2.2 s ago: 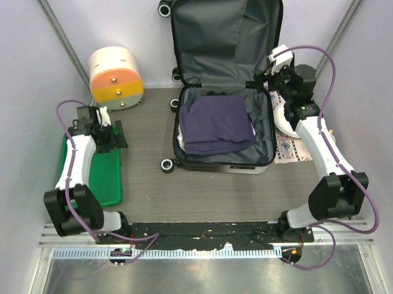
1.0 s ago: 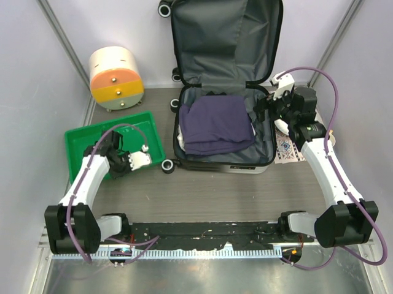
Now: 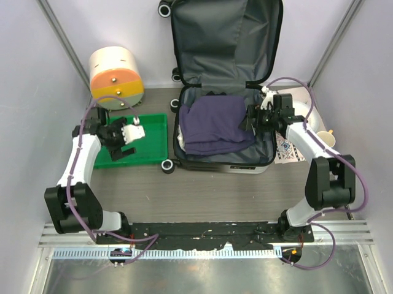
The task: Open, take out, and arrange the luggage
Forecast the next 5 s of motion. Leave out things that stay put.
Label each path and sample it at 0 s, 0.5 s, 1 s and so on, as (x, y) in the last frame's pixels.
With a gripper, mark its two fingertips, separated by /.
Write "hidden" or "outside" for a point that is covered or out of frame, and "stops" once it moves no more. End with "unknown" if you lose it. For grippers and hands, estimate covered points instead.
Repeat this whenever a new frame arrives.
folded purple garment: (217, 124) (218, 124) (221, 123) (230, 123) (233, 124) (233, 124) (234, 124) stops
robot's left gripper: (120, 135)/(126, 155) (129, 125)/(142, 142) (151, 116)/(168, 124) (184, 131)/(202, 128) (199, 141)/(215, 134) (204, 140)/(216, 134) (202, 133)/(214, 129) (203, 125)/(216, 122) (209, 124)/(212, 124) (211, 111)/(211, 111) (200, 118)/(209, 119)
robot's right gripper: (240, 127)/(254, 127) (235, 131)/(247, 131) (247, 118)/(247, 118) (260, 119)/(261, 119) (262, 120)/(263, 121) (262, 120)/(263, 120) (262, 120)/(263, 120) (262, 120)/(263, 121) (262, 120)/(263, 121) (262, 114)/(262, 114) (262, 113)/(263, 113)

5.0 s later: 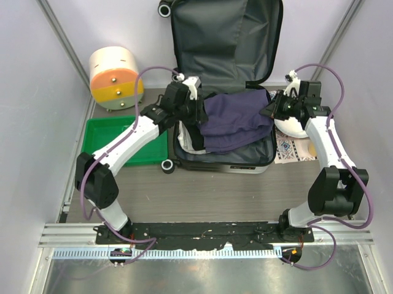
folded purple garment: (235, 121) (241, 121) (243, 120) (244, 119) (244, 119) (246, 119) (248, 114) (231, 104) (165, 115) (126, 130) (124, 134)
robot's left gripper: (201, 118)/(209, 119) (191, 120)/(206, 117) (209, 139)/(223, 135) (217, 139)/(229, 135) (221, 138)/(233, 133) (222, 134)/(229, 131) (227, 124)/(228, 124) (205, 107)/(206, 107) (124, 112)/(124, 112) (99, 134)/(100, 134) (100, 140)/(100, 140)
robot's right gripper: (262, 112)/(263, 113) (274, 115)/(275, 115) (278, 113)/(279, 113) (278, 112)/(279, 112) (278, 111)/(280, 111) (278, 111)/(280, 111) (278, 109)/(279, 109) (266, 97)/(267, 97) (189, 110)/(190, 110) (152, 134)/(153, 134) (149, 142)/(150, 142)

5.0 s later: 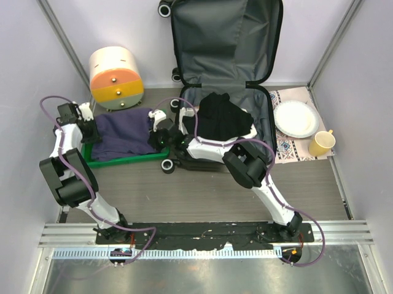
black garment: (219, 121) (219, 121) (220, 121) (220, 121) (220, 120) (219, 117) (219, 117) (219, 118) (218, 119) (211, 121) (197, 124)
robot's left gripper: (100, 140)/(100, 140) (85, 138)/(105, 134) (91, 104)/(114, 103) (129, 124)/(148, 122) (134, 127)/(152, 125) (169, 119)/(186, 114) (195, 124)/(208, 111) (191, 134)/(202, 117) (199, 132)/(207, 118) (189, 119)/(189, 118) (171, 125)/(171, 125)
robot's right gripper: (149, 142)/(150, 142) (147, 138)/(158, 133) (197, 95)/(207, 90) (201, 149)/(207, 141) (199, 146)/(200, 146) (218, 114)/(218, 114) (215, 119)/(215, 119) (216, 122)/(216, 122) (212, 125)/(212, 125) (216, 123)/(225, 115) (226, 128)/(236, 123)

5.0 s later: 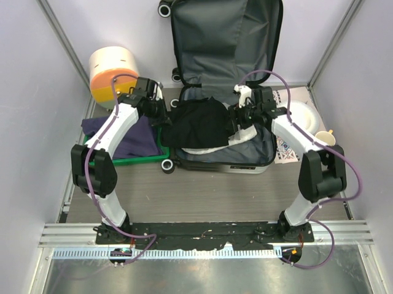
black garment: (197, 124) (197, 124) (197, 124) (196, 124) (192, 123) (171, 120) (129, 124) (128, 129) (128, 133) stops
robot's left gripper: (171, 125)/(171, 125) (169, 127)/(170, 126) (171, 122)/(172, 122) (173, 119)/(173, 118) (171, 119)/(172, 119) (147, 110)/(147, 110) (102, 121)/(102, 121) (92, 117)/(113, 118) (181, 112)/(195, 122) (186, 128)/(201, 134) (181, 131)/(197, 133)
robot's right gripper: (226, 127)/(236, 123) (225, 122)/(235, 120) (224, 126)/(233, 125) (215, 134)/(225, 133) (218, 132)/(218, 132) (200, 125)/(200, 125) (151, 135)/(152, 135) (164, 123)/(172, 120) (222, 119)/(232, 118) (223, 124)/(232, 122) (224, 128)/(233, 127)

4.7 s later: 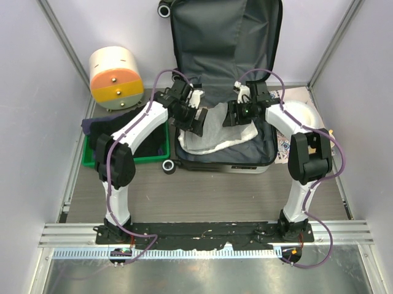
folded grey garment: (216, 128) (215, 128) (212, 126) (209, 124) (210, 125) (210, 127) (209, 126) (208, 124) (187, 121) (153, 126) (128, 131)
robot's left gripper: (187, 130)/(202, 135) (181, 130)/(197, 133) (191, 130)/(191, 130) (183, 119)/(184, 120) (181, 125)/(189, 126) (185, 126)/(190, 127) (189, 125)/(189, 125) (192, 113)/(193, 113) (153, 108)/(154, 108) (106, 110)/(106, 110) (90, 131)/(90, 131)
robot's right gripper: (223, 126)/(232, 124) (225, 127)/(234, 126) (227, 127)/(235, 126) (225, 127)/(234, 126) (222, 127)/(231, 126) (204, 132)/(212, 128) (202, 139)/(210, 134) (210, 135)/(219, 131) (210, 129)/(220, 125) stops

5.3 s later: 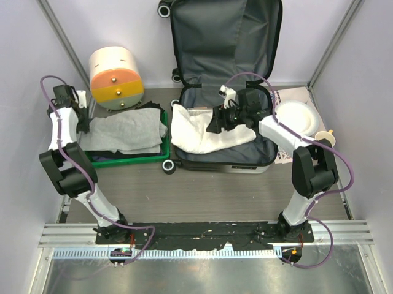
white towel: (211, 130) (211, 130) (215, 128) (216, 128) (216, 130) (204, 128) (192, 125) (180, 123) (179, 123) (170, 113) (149, 101)
robot's left gripper: (79, 131)/(87, 131) (87, 111)/(110, 110) (149, 112)/(168, 110) (171, 114)/(188, 104) (178, 120)/(196, 111) (188, 122)/(195, 119) (176, 111)/(176, 111) (145, 112)/(146, 112) (145, 112)/(146, 112) (149, 111)/(150, 112) (115, 92)/(115, 92)
robot's right gripper: (206, 131)/(216, 127) (176, 147)/(185, 140) (187, 133)/(187, 133) (200, 129)/(200, 129) (195, 132)/(196, 132) (192, 132)/(192, 132) (202, 116)/(210, 113) (222, 121)/(232, 122) (206, 133)/(214, 136) (210, 127)/(210, 127) (187, 104)/(187, 104)

